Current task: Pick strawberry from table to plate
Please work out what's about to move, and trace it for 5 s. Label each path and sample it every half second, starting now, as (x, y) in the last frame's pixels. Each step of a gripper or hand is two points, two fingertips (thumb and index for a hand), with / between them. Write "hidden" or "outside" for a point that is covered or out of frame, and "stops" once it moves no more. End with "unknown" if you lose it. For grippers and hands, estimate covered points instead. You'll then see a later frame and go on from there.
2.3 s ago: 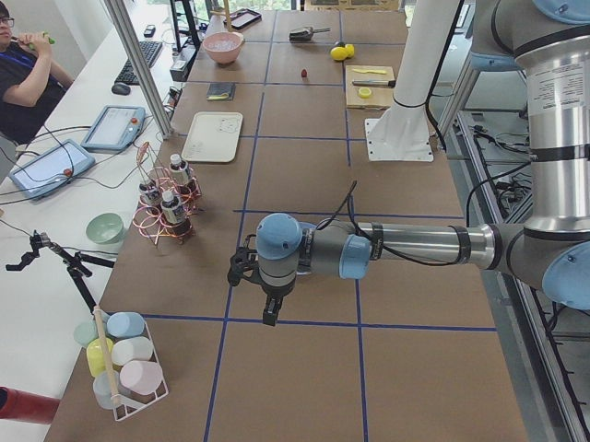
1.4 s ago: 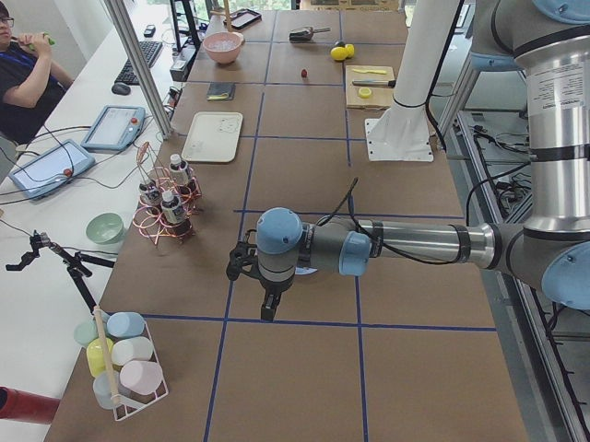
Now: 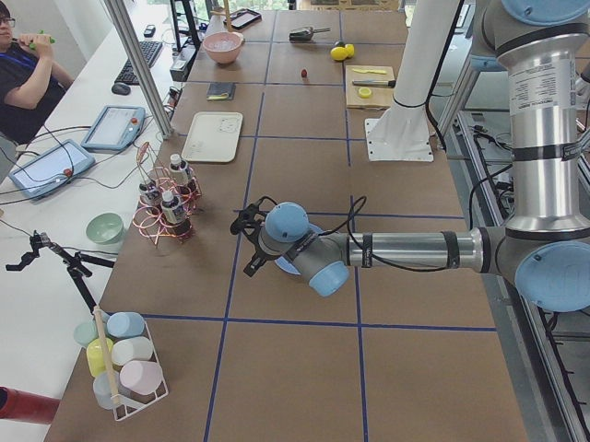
blue plate: (302, 248) (302, 248) (302, 247) (302, 247) (293, 223) (278, 179) (283, 160) (292, 146) (299, 135) stops
human hand on the left: (27, 39)/(18, 41) outside outside outside outside (23, 16)/(35, 16) outside outside outside outside outside
human hand on the right: (40, 35)/(44, 33) (28, 36)/(32, 31) (24, 35)/(30, 29) (22, 34)/(29, 28) (21, 33)/(27, 27) (20, 31)/(25, 25) (20, 29)/(23, 21) (20, 28)/(20, 17) (20, 27)/(19, 15) (23, 31)/(21, 22) (24, 32)/(22, 25)
robot's left gripper: (252, 268)/(272, 245) (270, 276)/(279, 252) (282, 277)/(285, 262) (286, 276)/(289, 264) (287, 259)/(288, 258) (276, 203)/(276, 201) (279, 149)/(279, 149) (295, 145)/(295, 144) (296, 152)/(296, 151) (294, 155)/(296, 145) (264, 159)/(273, 142)

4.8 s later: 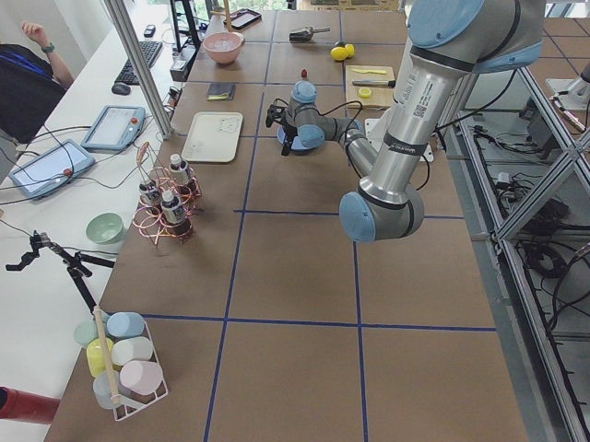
robot's left gripper: (283, 155)/(288, 139) (238, 180)/(253, 164) (204, 260)/(225, 238) (245, 315)/(257, 283) (255, 313)/(266, 279) stops
robot's right gripper: (289, 11)/(288, 4) (285, 10)/(283, 3) (285, 14)/(282, 8) (289, 27)/(286, 21) (297, 55)/(296, 47) (304, 74)/(303, 65) (304, 78)/(303, 70) (303, 79)/(302, 72) stops

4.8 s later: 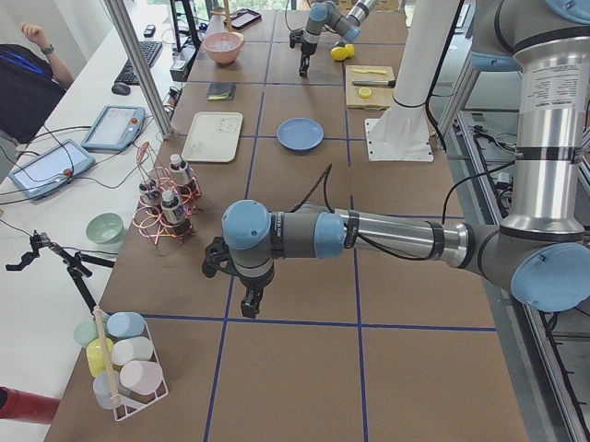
red strawberry: (304, 73) (301, 84) (298, 95) (295, 107) (298, 127) (300, 131) stops
robot's right gripper: (301, 78)/(301, 74) (299, 77)/(299, 74) (293, 86)/(293, 83) (291, 112)/(293, 108) (295, 131)/(296, 127) (298, 137)/(299, 133) (297, 137)/(299, 133) (292, 134)/(296, 121) (269, 88)/(270, 77) (262, 34)/(259, 25) (283, 11)/(282, 2)

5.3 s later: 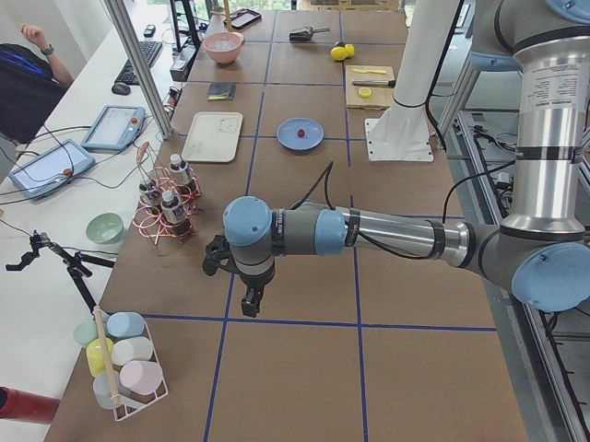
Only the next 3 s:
robot's right gripper: (294, 7)/outside (302, 8)/outside stops

